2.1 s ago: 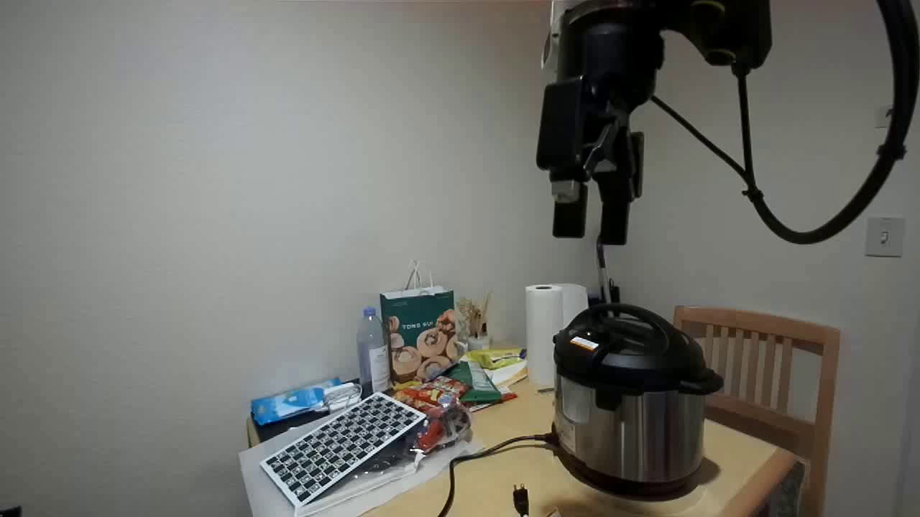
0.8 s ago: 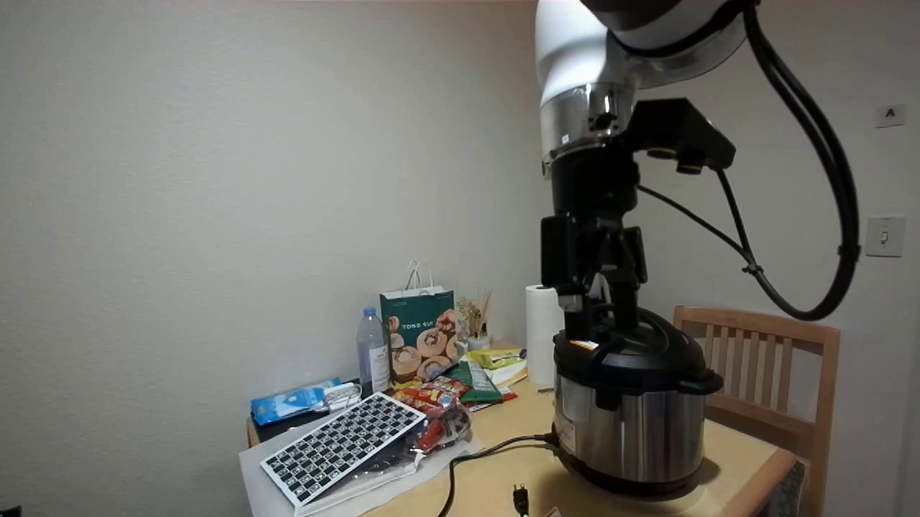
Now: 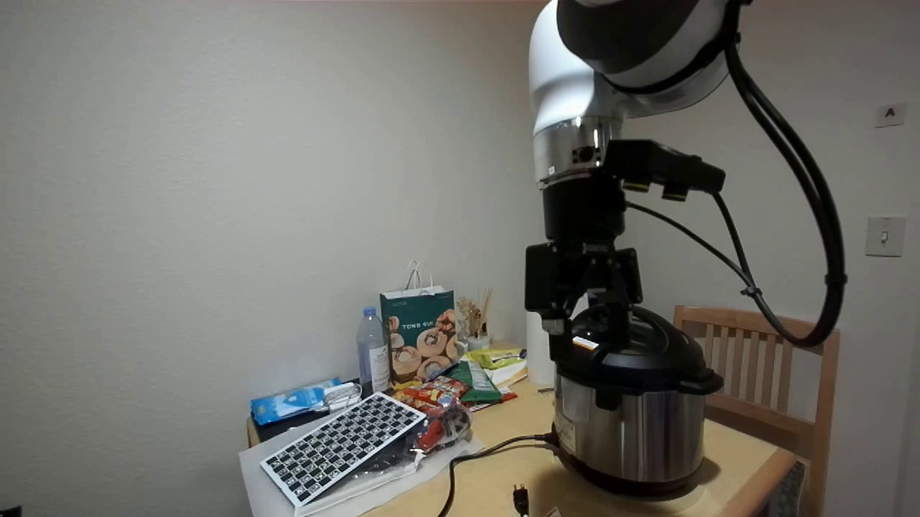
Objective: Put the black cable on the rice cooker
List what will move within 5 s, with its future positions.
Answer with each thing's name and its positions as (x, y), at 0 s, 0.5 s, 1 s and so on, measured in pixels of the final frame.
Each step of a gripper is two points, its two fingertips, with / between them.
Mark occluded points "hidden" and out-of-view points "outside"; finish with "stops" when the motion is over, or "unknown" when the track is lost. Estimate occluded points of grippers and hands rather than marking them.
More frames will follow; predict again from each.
gripper: (620, 349)/(566, 361) (632, 401)/(571, 413) (630, 402)/(569, 413) (621, 426)/(559, 436) (605, 445)/(547, 454) (602, 447)/(546, 458) (580, 463)/(531, 479) (576, 470)/(526, 486) (556, 479)/(504, 487) (553, 483)/(502, 491) (554, 497)/(506, 507)

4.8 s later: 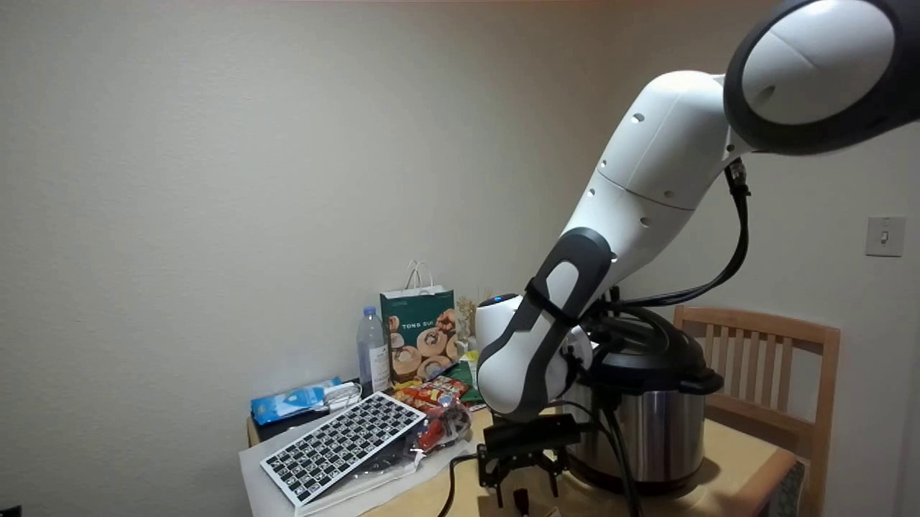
black power cable: (486, 470) (486, 470) (486, 470) (488, 469) (494, 468) (503, 465) (517, 460) (530, 454) (546, 444) (570, 429) (590, 415)
gripper: (552, 492)/(503, 502) (548, 503)/(506, 510) (534, 504)/(514, 506) (530, 501)/(515, 502) (521, 450)/(505, 453) (529, 443)/(513, 446) (526, 416)/(511, 419) (584, 338)/(568, 340) (596, 335)/(580, 337) (663, 280)/(647, 281) (721, 267)/(703, 267)

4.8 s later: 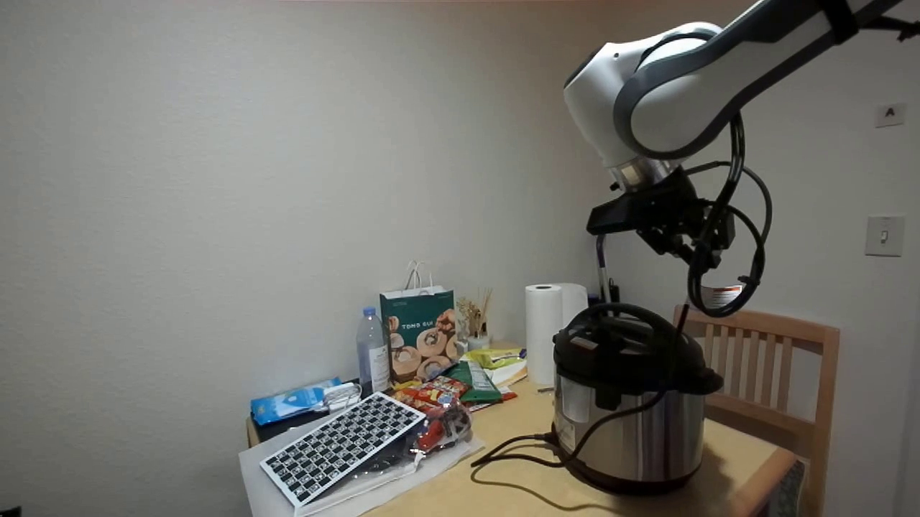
black power cable: (589, 416) (591, 412) (594, 398) (597, 381) (601, 365) (604, 362) (625, 353) (628, 354) (612, 367) (598, 377) (597, 384)
gripper: (716, 264)/(698, 265) (718, 264)/(701, 265) (727, 241)/(710, 241) (725, 241)/(709, 241) (734, 230)/(718, 230) (737, 230)/(721, 230) (785, 247)/(769, 247) (787, 257)/(771, 256) (730, 260)/(716, 260) (707, 267)/(692, 267) (650, 287)/(637, 285)

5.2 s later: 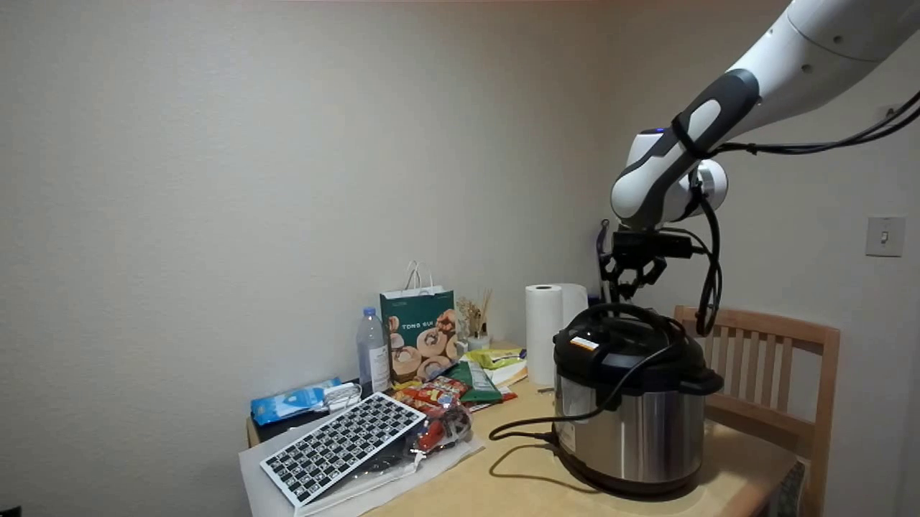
black power cable: (597, 388) (609, 366) (622, 343) (644, 364) (639, 365) (632, 361) (628, 365) (622, 370) (614, 381) (606, 392) (601, 399)
gripper: (630, 295)/(618, 294) (662, 267)/(649, 265) (727, 232)/(714, 228) (771, 248)/(758, 244) (747, 239)/(735, 234) (686, 198)/(675, 193) (655, 225)/(644, 221) (657, 223)/(645, 219) (659, 235)/(641, 230) (679, 231)/(644, 220) (674, 177)/(641, 163)

